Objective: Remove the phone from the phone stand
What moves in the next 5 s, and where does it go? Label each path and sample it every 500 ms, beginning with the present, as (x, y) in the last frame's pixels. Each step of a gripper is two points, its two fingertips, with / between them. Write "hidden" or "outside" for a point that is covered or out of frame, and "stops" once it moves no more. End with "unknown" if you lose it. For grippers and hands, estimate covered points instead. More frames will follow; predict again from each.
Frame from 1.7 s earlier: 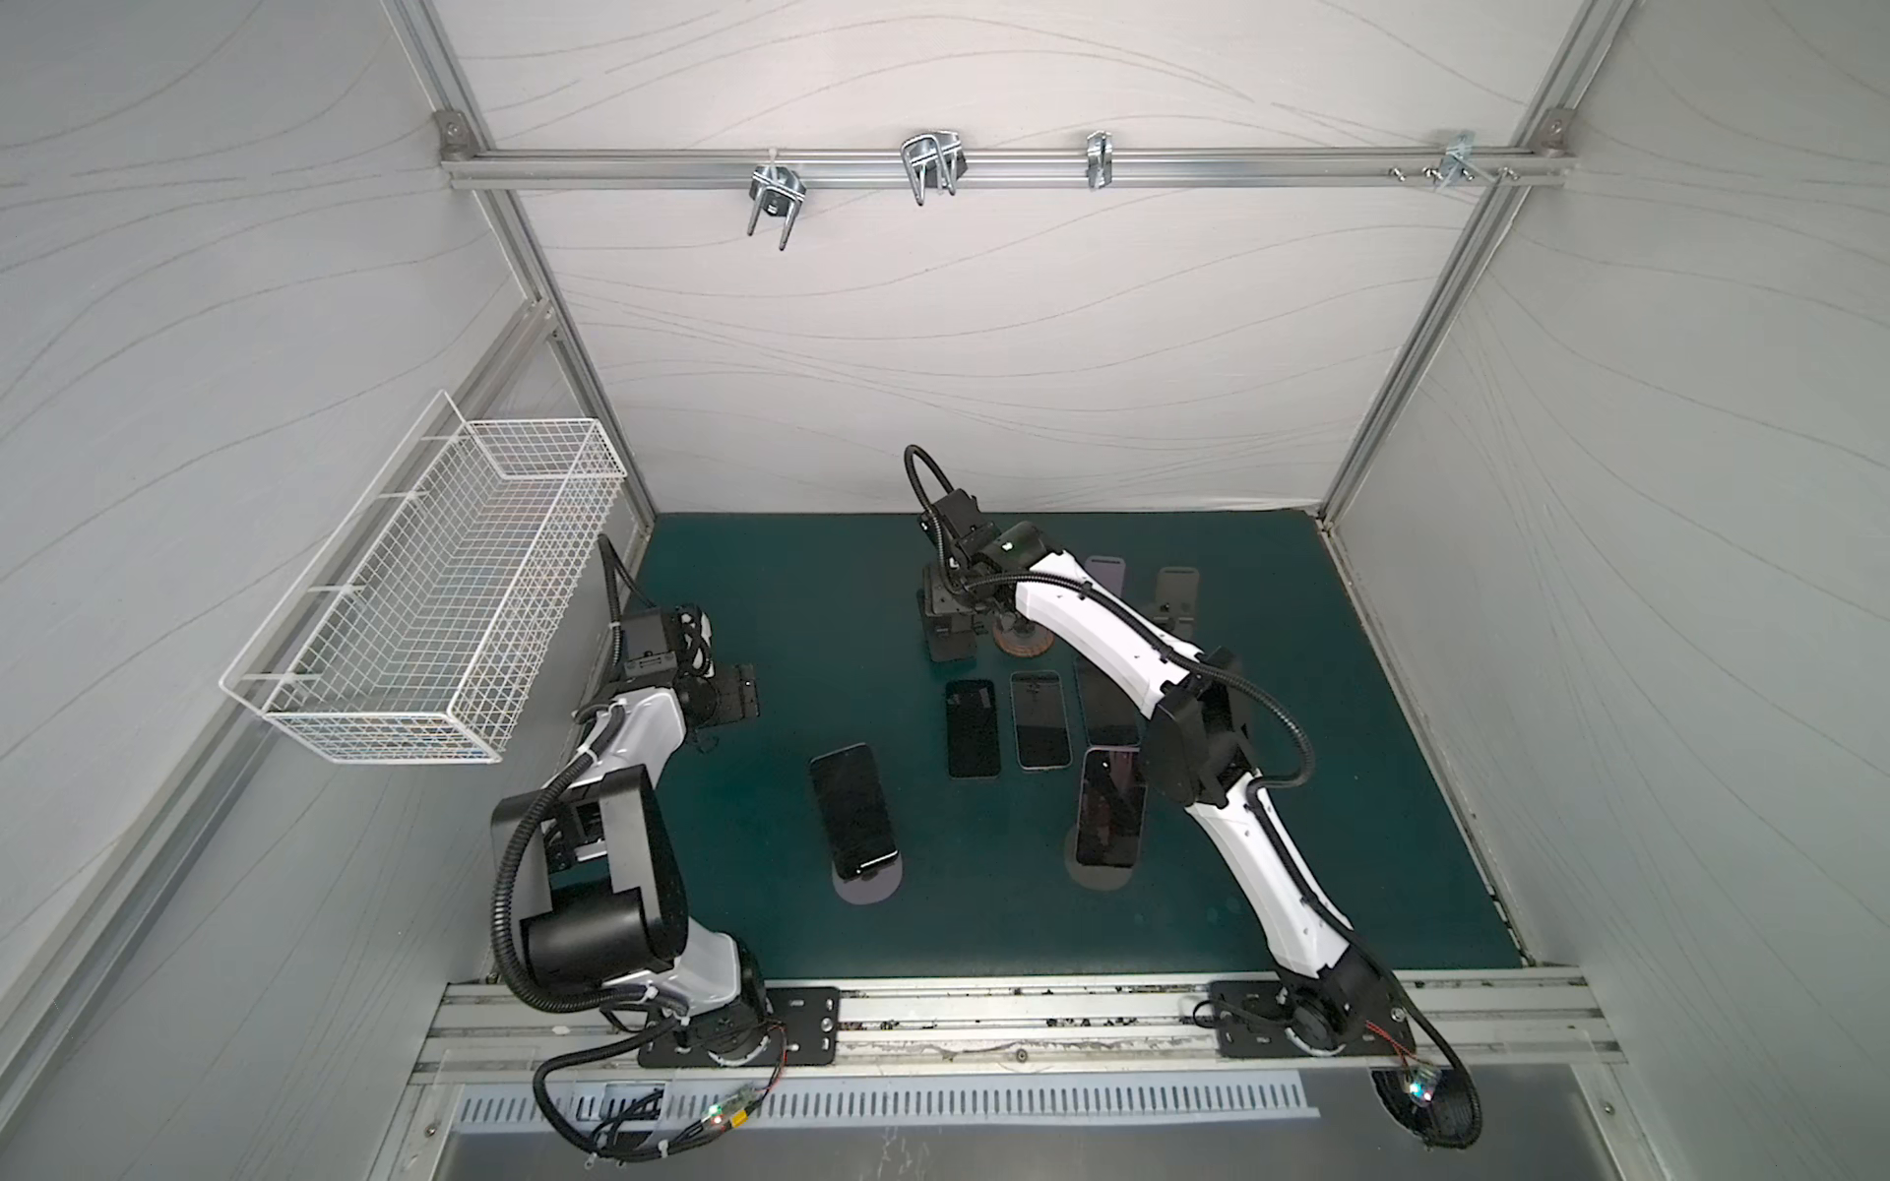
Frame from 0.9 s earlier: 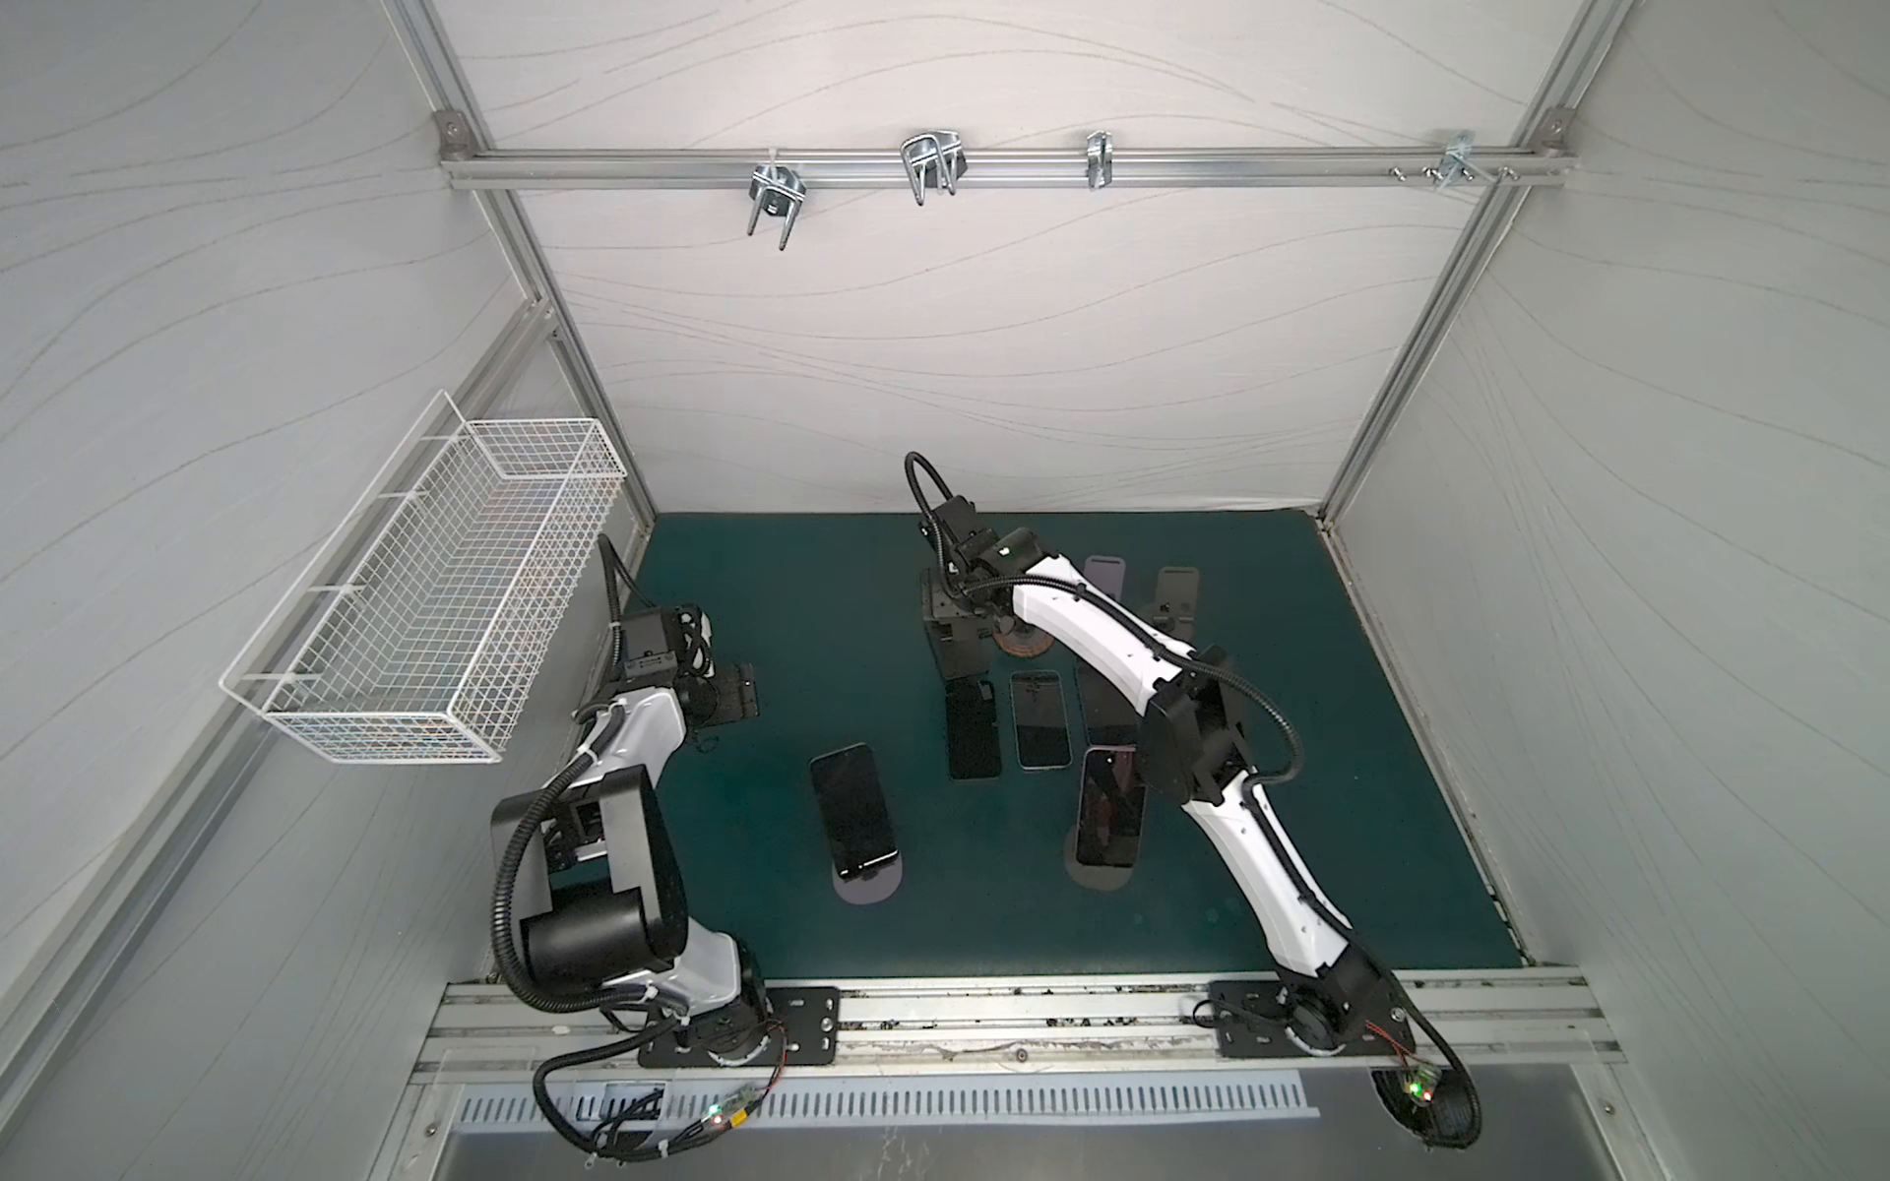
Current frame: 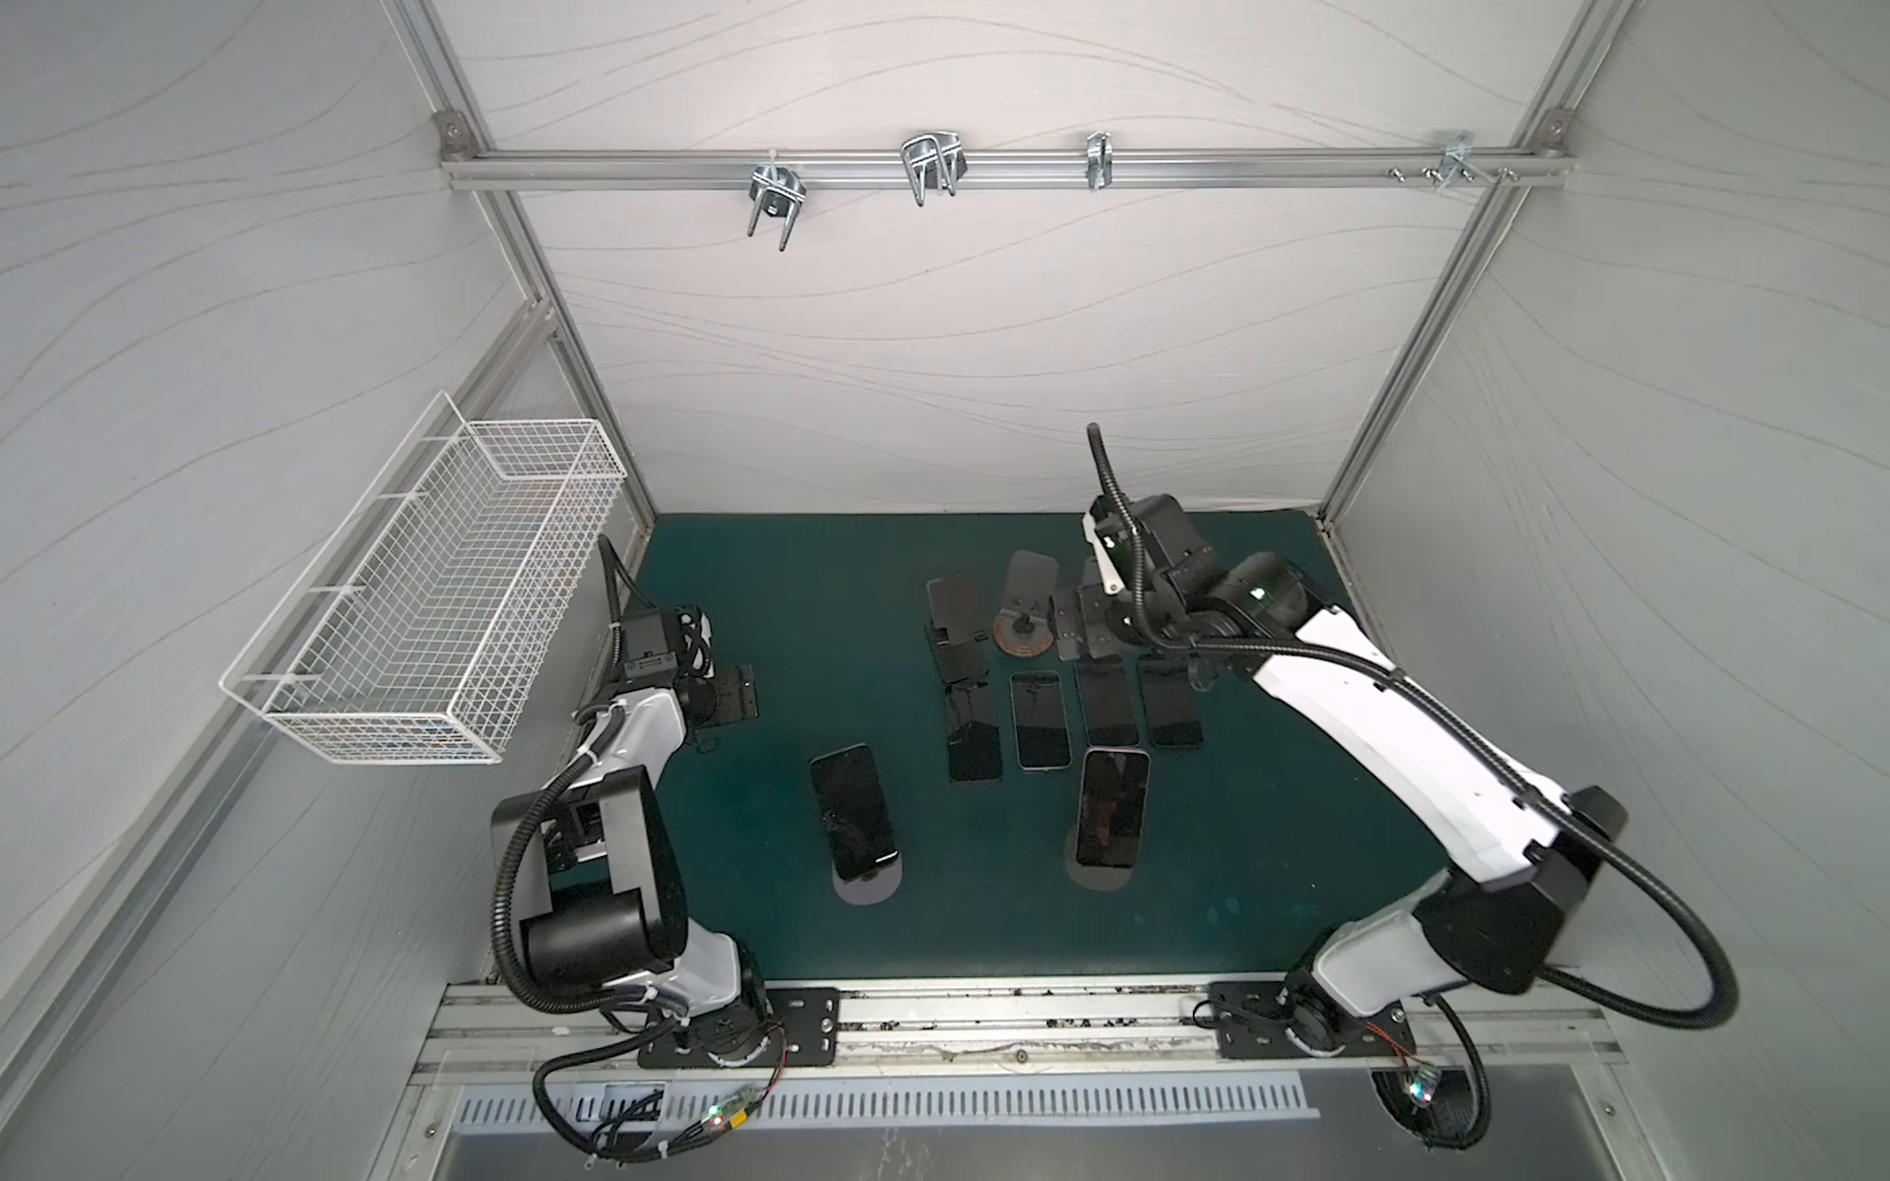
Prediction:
black phone with pinkish edge: (1110, 806) (1110, 806) (1110, 806) (1110, 806) (1110, 806) (1110, 806) (1118, 802) (1152, 758) (1215, 713) (1241, 706) (1240, 709)
robot's right gripper: (1053, 617)/(1130, 600) (1086, 729)/(1172, 719) (1074, 773)/(1157, 774) (1081, 782)/(1152, 787) (1088, 776)/(1148, 783) (1081, 777)/(1148, 783) (1084, 777)/(1143, 778) (1114, 728)/(1174, 723) (1200, 676)/(1259, 678) (1221, 676)/(1274, 679) (1214, 690)/(1263, 687)

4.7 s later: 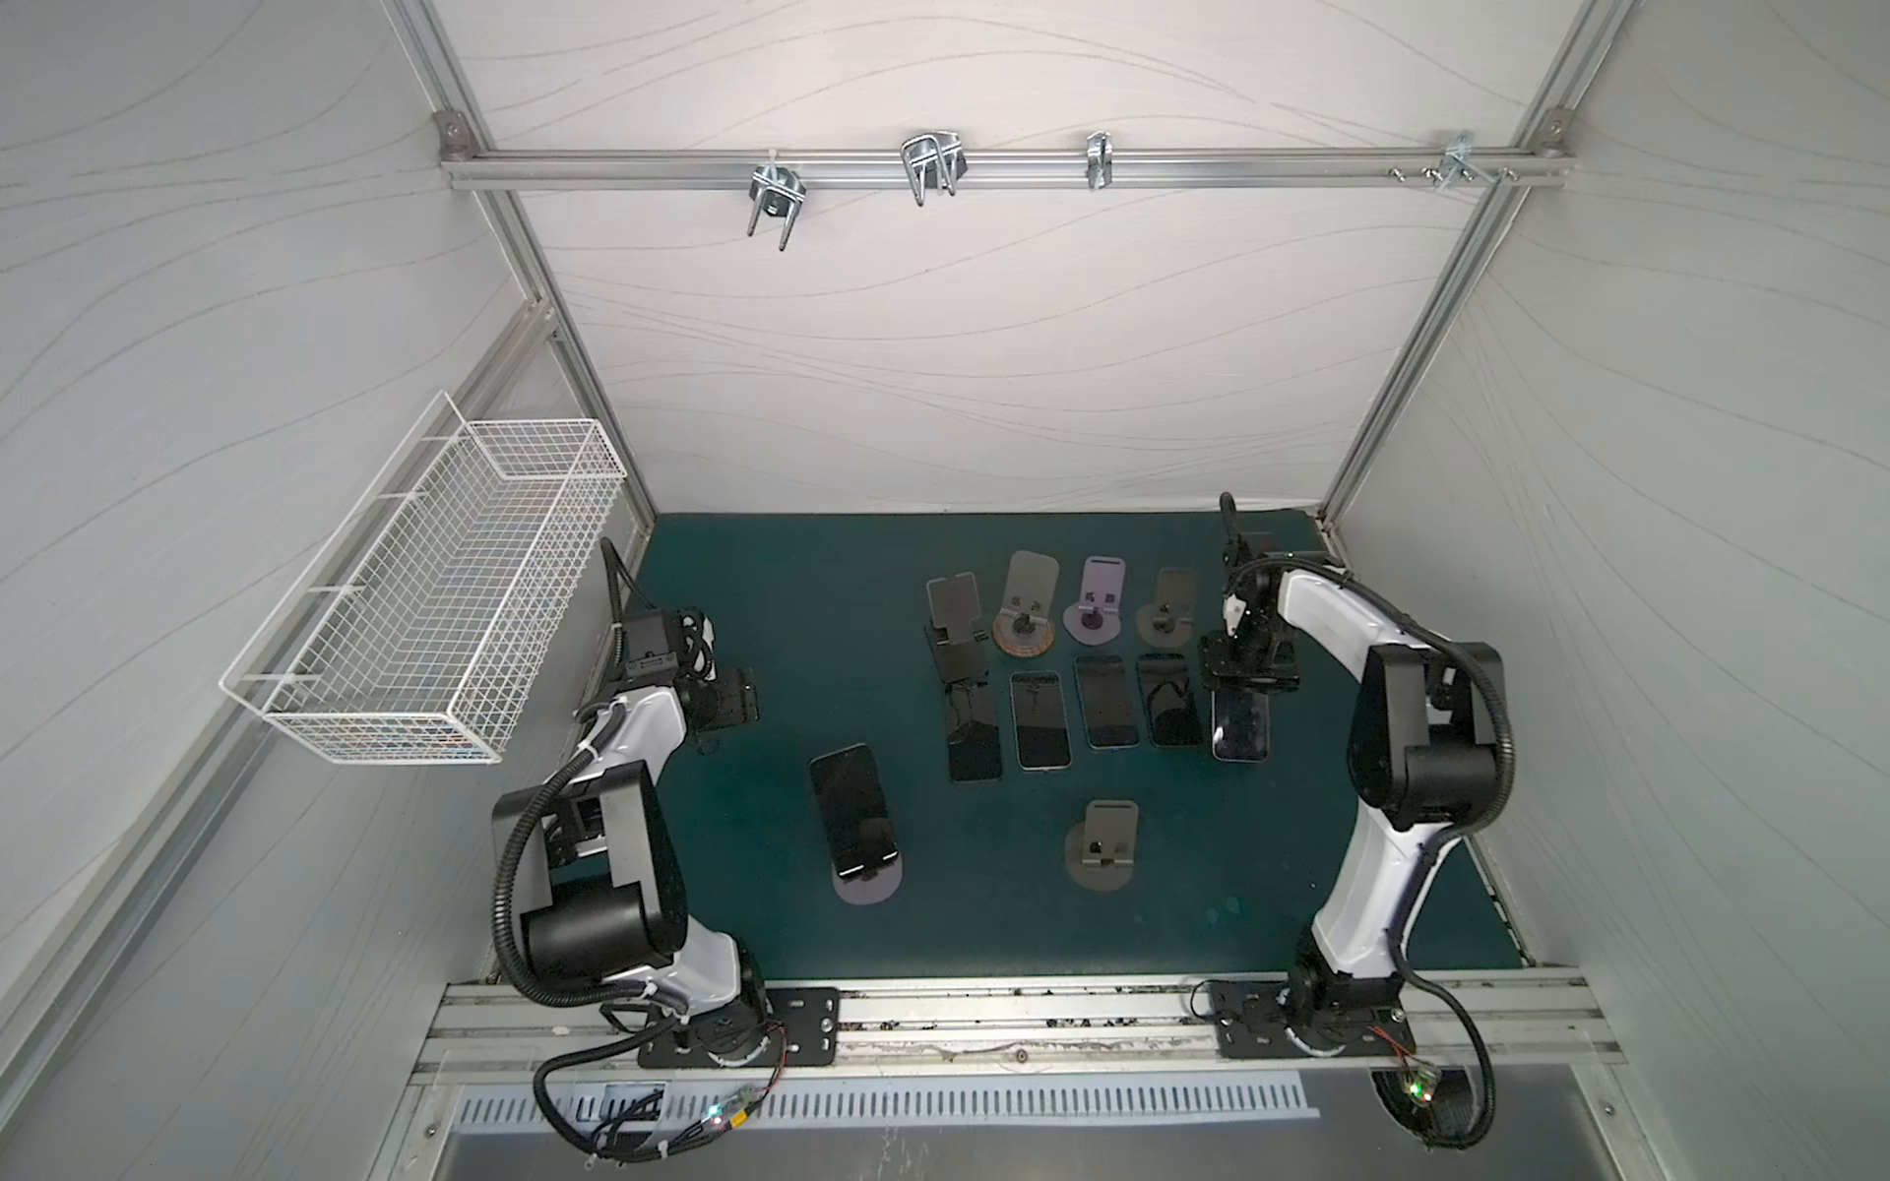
robot's left gripper: (695, 704)/(750, 695) (696, 704)/(751, 695) (696, 704)/(751, 695) (696, 703)/(751, 695) (696, 703)/(751, 695) (696, 703)/(751, 695) (696, 704)/(751, 695) (696, 703)/(751, 695) (698, 682)/(757, 678) (703, 659)/(772, 660) (704, 665)/(773, 665)
robot's right gripper: (1214, 689)/(1265, 690) (1214, 691)/(1263, 689) (1211, 693)/(1260, 693) (1208, 694)/(1262, 694) (1205, 690)/(1264, 689) (1144, 639)/(1209, 626) (947, 693)/(1015, 651) (832, 769)/(904, 715) (867, 752)/(938, 705) (1081, 752)/(1163, 746) (1075, 807)/(1155, 804)

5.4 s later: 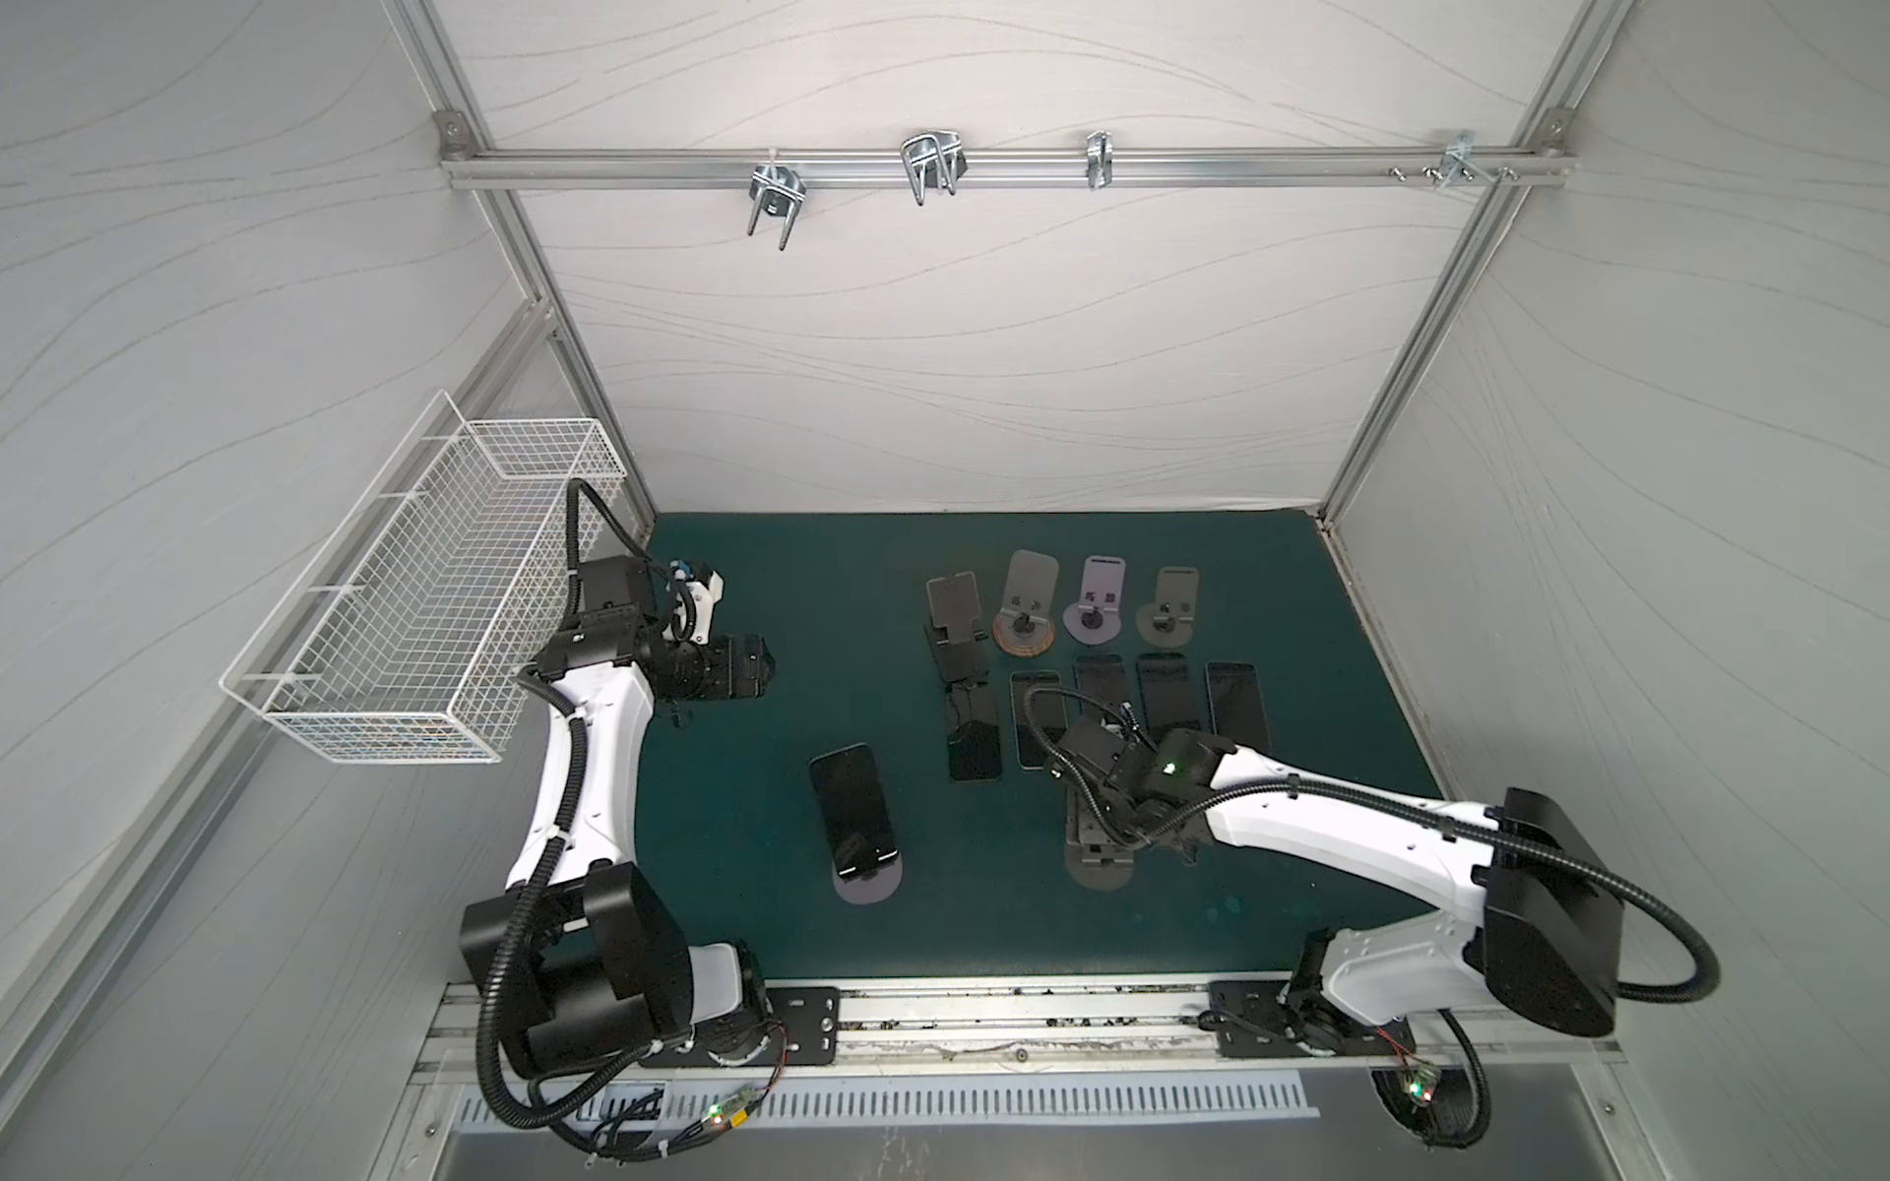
grey round-base phone stand: (1101, 844) (1080, 830) (973, 741) (897, 670) (886, 659) stops
robot's left gripper: (701, 667)/(770, 667) (699, 669)/(768, 668) (697, 670)/(768, 670) (701, 682)/(770, 680) (709, 687)/(777, 686) (718, 692)/(786, 693) (706, 686)/(778, 698) (667, 691)/(747, 690) stops
robot's right gripper: (1077, 814)/(1136, 816) (1065, 800)/(1111, 799) (949, 716)/(993, 706) (877, 655)/(915, 642) (858, 643)/(894, 630) (857, 641)/(901, 625) (869, 626)/(926, 607) (854, 749)/(927, 717) (815, 785)/(888, 749) (797, 795)/(871, 761) (816, 794)/(872, 769)

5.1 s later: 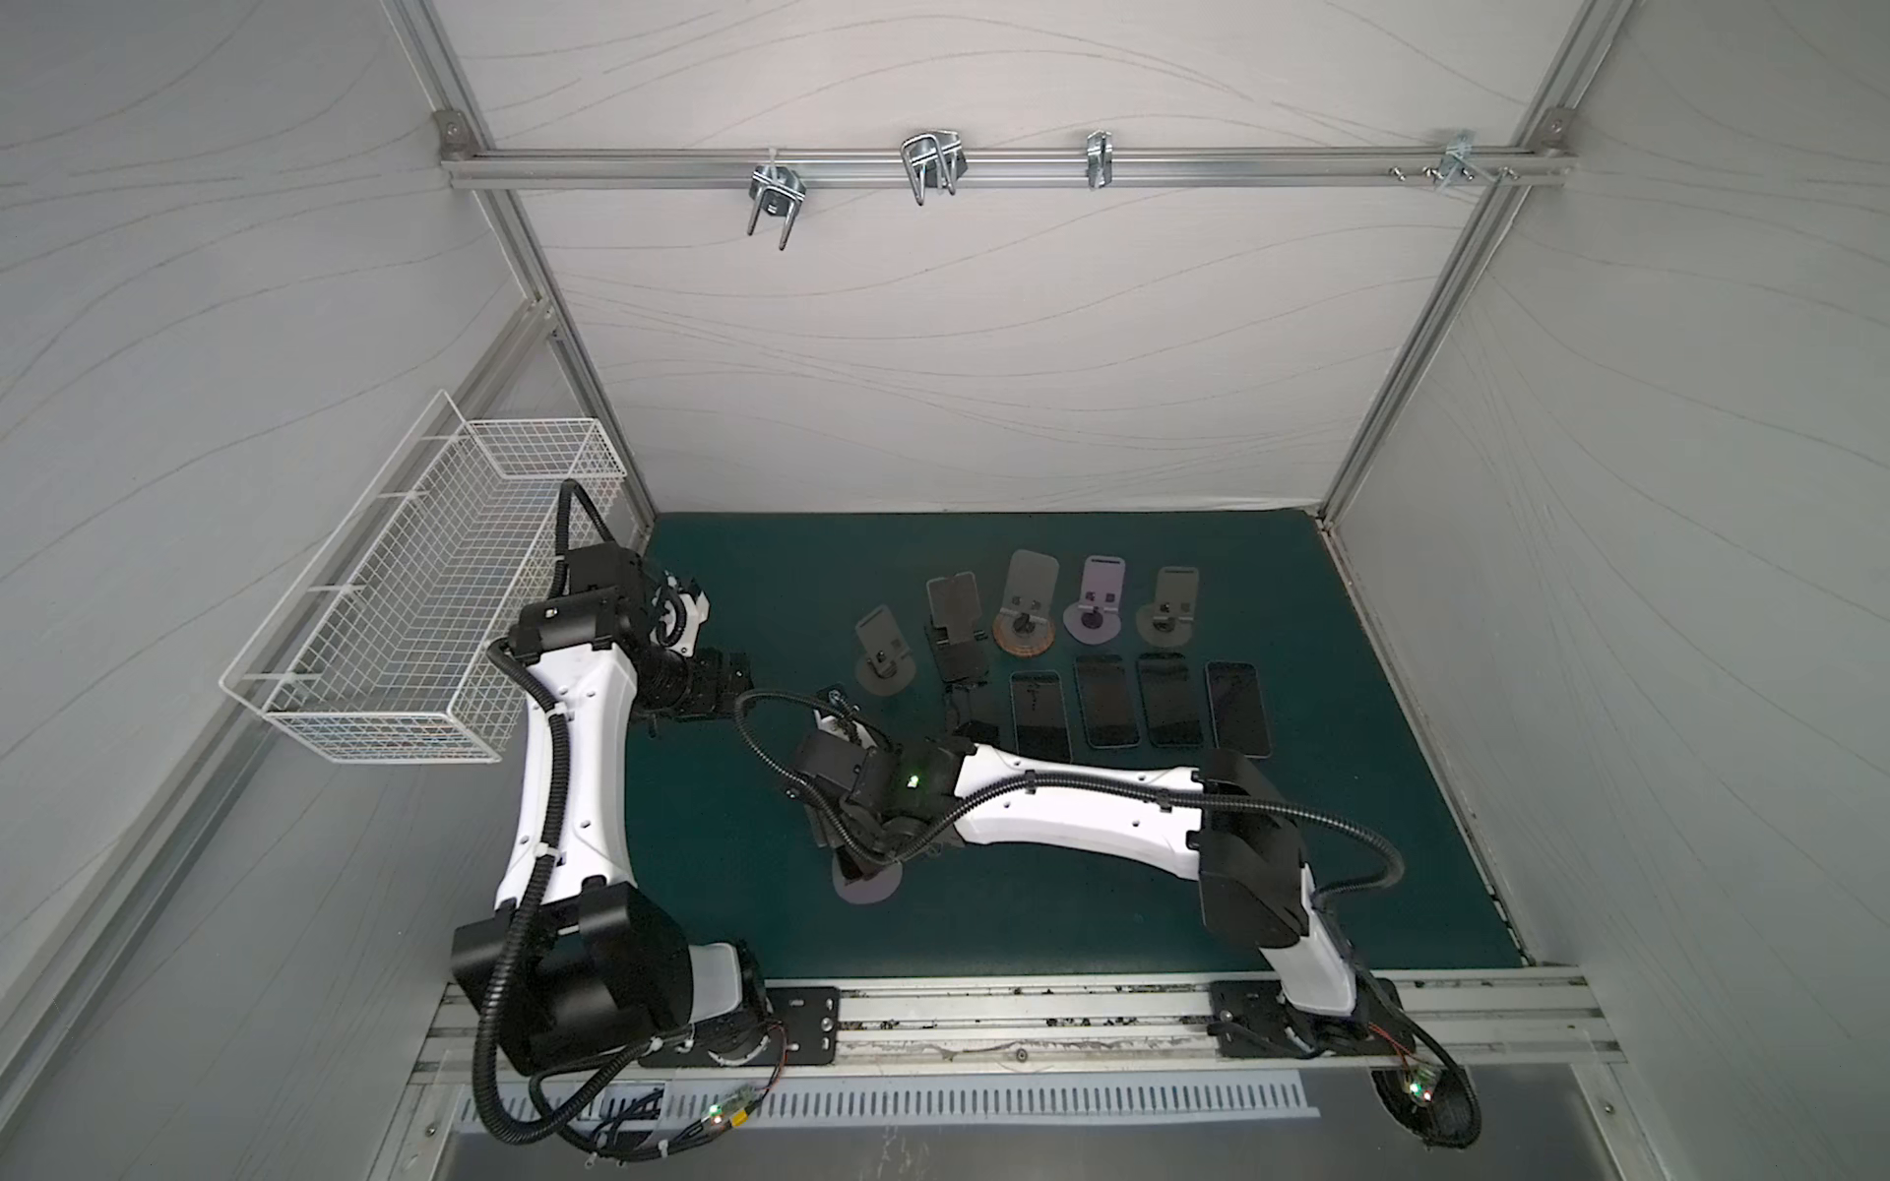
black phone: (854, 809) (856, 794) (989, 781) (1121, 799) (1187, 837) (1191, 853) stops
robot's left gripper: (674, 703)/(750, 699) (676, 700)/(752, 696) (680, 692)/(755, 687) (694, 689)/(765, 683) (699, 682)/(768, 677) (707, 691)/(774, 685) (709, 693)/(775, 687) (712, 696)/(778, 691) (722, 695)/(788, 695) (790, 704)/(846, 730) (795, 708)/(850, 734)
robot's right gripper: (816, 795)/(872, 770) (816, 774)/(876, 746) (925, 745)/(982, 728) (1088, 773)/(1144, 770) (1166, 804)/(1223, 808) (1158, 833)/(1213, 836) (1157, 835)/(1212, 836) (1151, 815)/(1218, 818) (1212, 681)/(1295, 688) (1255, 694)/(1338, 701) (1240, 696)/(1313, 705)

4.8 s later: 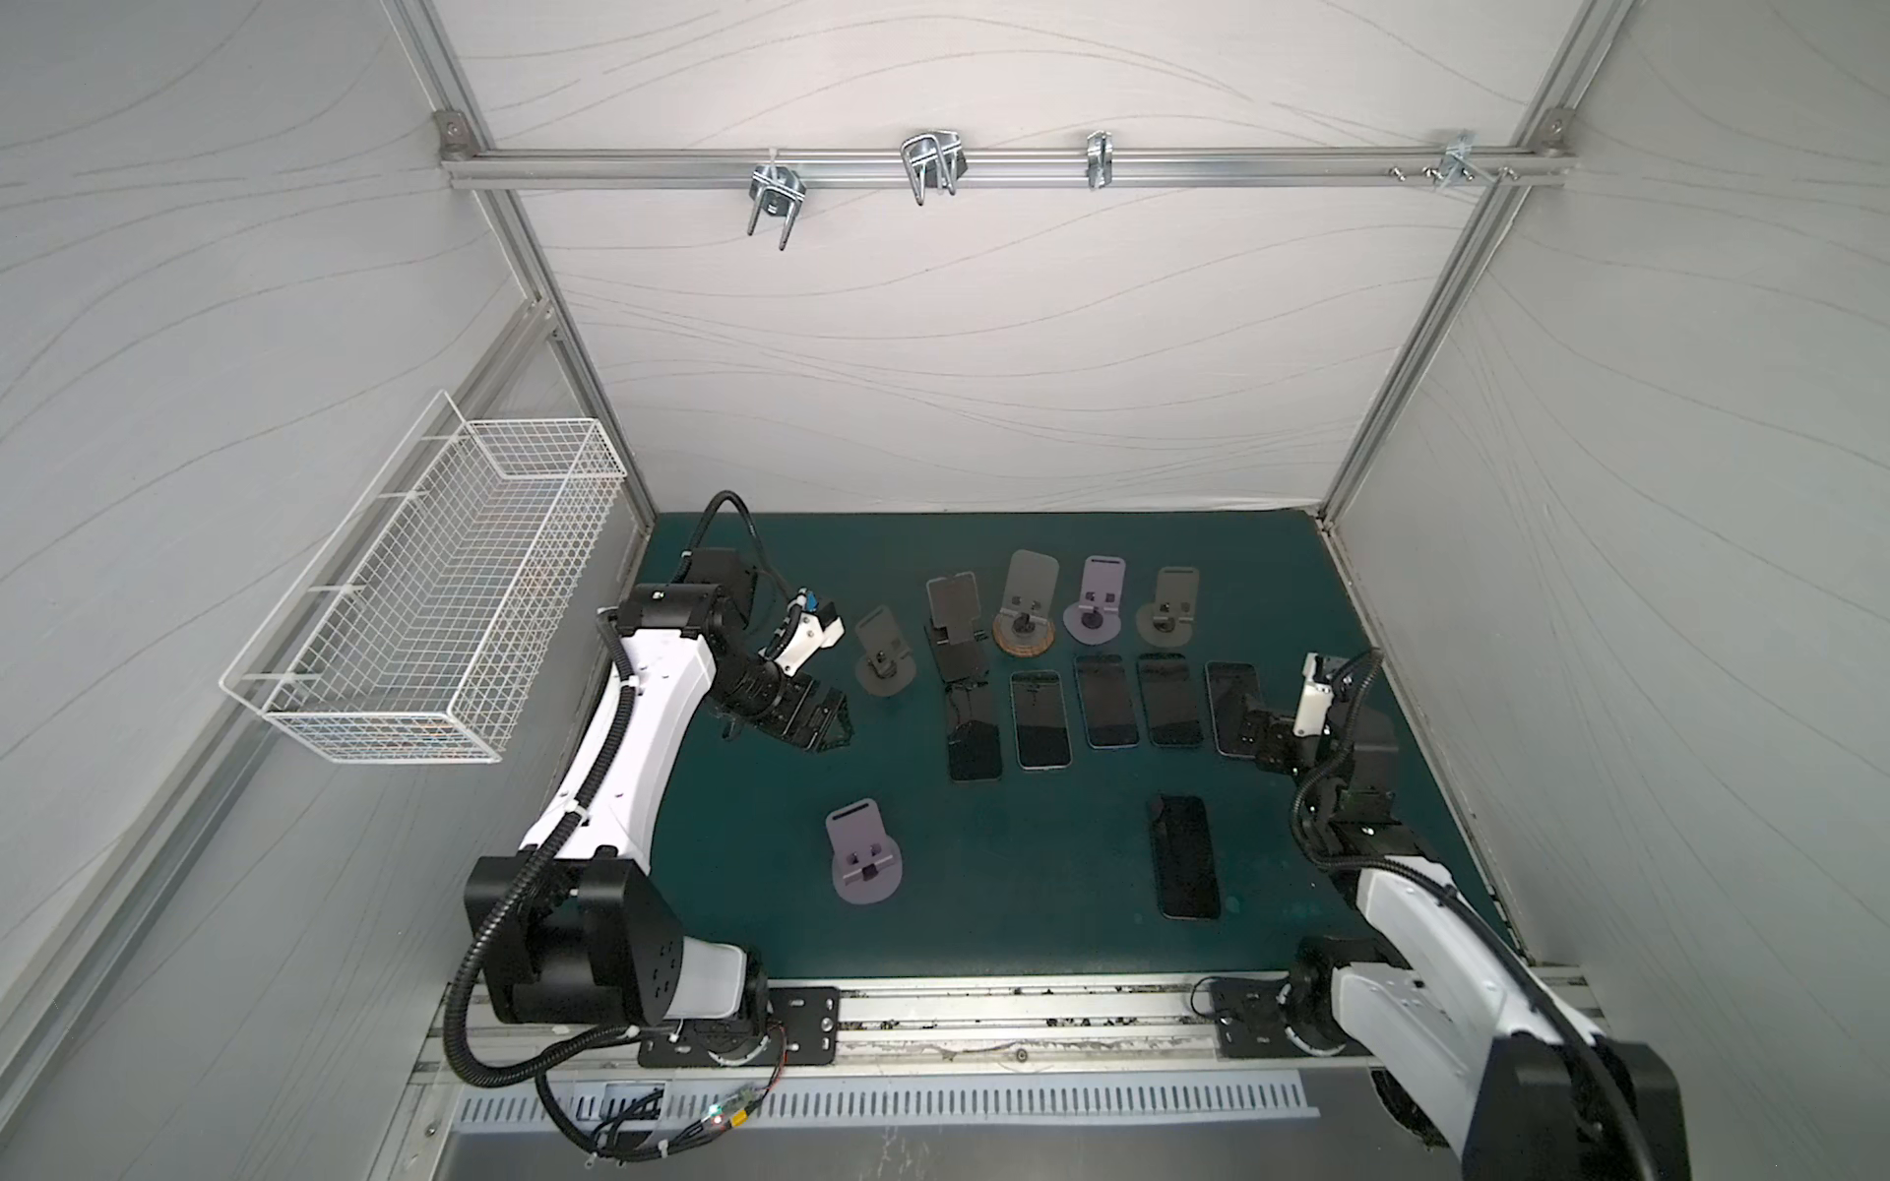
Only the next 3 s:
robot's left gripper: (793, 709)/(848, 736) (784, 700)/(845, 718) (750, 709)/(817, 710) (747, 684)/(816, 682) stops
robot's right gripper: (1251, 700)/(1327, 711) (1227, 685)/(1297, 693) (1200, 670)/(1267, 673) stops

